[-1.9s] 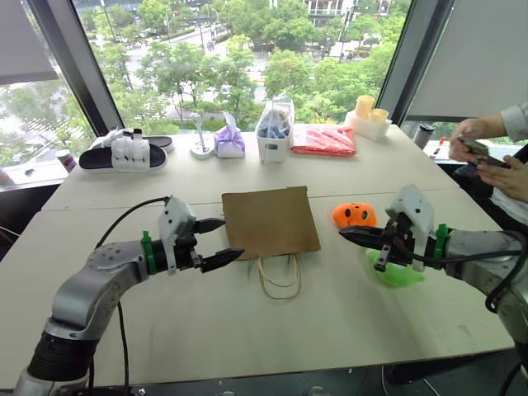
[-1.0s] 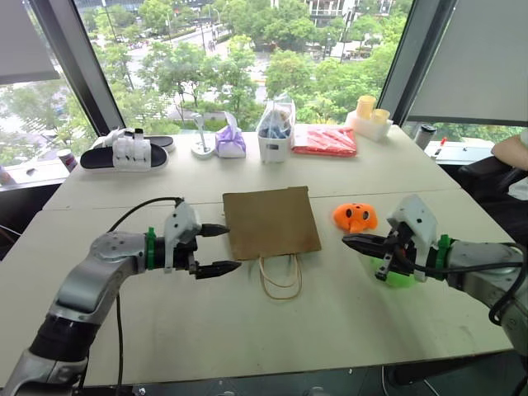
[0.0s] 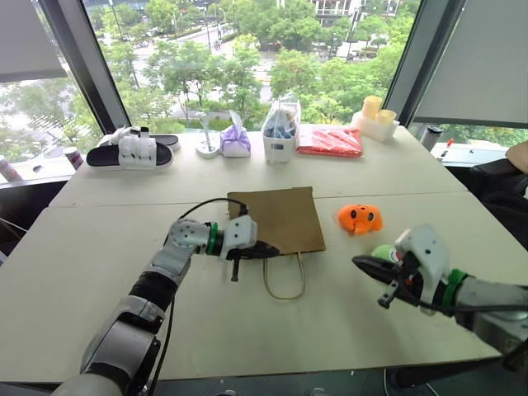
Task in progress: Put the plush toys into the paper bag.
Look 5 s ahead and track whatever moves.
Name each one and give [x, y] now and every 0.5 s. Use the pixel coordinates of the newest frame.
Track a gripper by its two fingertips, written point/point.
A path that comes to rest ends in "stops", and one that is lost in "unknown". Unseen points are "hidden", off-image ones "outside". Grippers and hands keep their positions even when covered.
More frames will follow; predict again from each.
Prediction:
brown paper bag: [276, 224] [273, 218] [264, 201] [268, 208] [274, 219] [275, 222] [275, 223] [275, 225] stops
green plush toy: [398, 267] [392, 265] [390, 264] [391, 264] [391, 264] [371, 257] [322, 237] [275, 236] [262, 235] stops
left gripper: [280, 252]/[278, 250] [281, 210]/[280, 207] [261, 137]/[258, 134] [267, 158]/[265, 155] [279, 194]/[277, 191] [281, 195]/[279, 192] [283, 195]/[280, 192] [286, 192]/[283, 190] [285, 195]/[282, 193] [287, 197]/[285, 195] [291, 198]/[288, 195]
right gripper: [351, 260]/[354, 257] [297, 258]/[300, 256] [281, 245]/[284, 243] [298, 234]/[302, 232] [343, 255]/[358, 246] [352, 266]/[371, 252] [315, 244]/[329, 232] [267, 241]/[278, 228] [294, 233]/[318, 207] [320, 225]/[341, 202] [340, 217]/[353, 202]

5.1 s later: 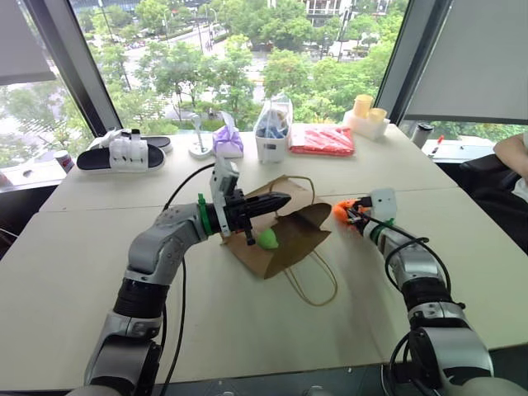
brown paper bag: [276, 228] [276, 228] [276, 229] [276, 231] [276, 232] [277, 231] [279, 228] [283, 228] [286, 229] stops
orange plush toy: [352, 215] [332, 221] [303, 228] [285, 234] [288, 235] [289, 234] [290, 230] [288, 228] stops
left gripper: [291, 198]/[289, 196] [292, 199]/[290, 196] [293, 199]/[291, 197] [295, 200]/[292, 197] [296, 200]/[294, 197] [296, 200]/[293, 197] [293, 199]/[289, 195] [287, 205]/[277, 194] [281, 212]/[265, 194] [241, 219]/[229, 200] [262, 249]/[247, 226]
right gripper: [344, 215]/[356, 202] [322, 224]/[331, 208] [292, 234]/[299, 215] [280, 245]/[291, 221] [315, 259]/[342, 238] [325, 272]/[343, 259] [332, 249]/[338, 245] [328, 228]/[342, 217] [325, 206]/[347, 188] [377, 186]/[414, 176] [314, 226]/[318, 224]

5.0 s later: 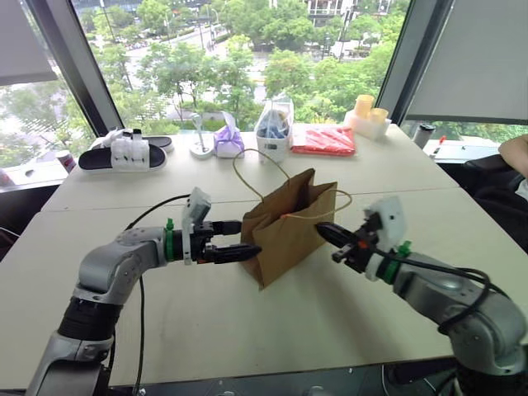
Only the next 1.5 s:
brown paper bag: [287, 229] [288, 230] [301, 218] [317, 200]
left gripper: [262, 249]/[247, 226] [279, 239]/[265, 222] [283, 217]/[278, 213] [290, 196]/[285, 193]
right gripper: [314, 226]/[318, 224] [307, 229]/[310, 227] [350, 226]/[354, 224] [379, 225]/[382, 223]

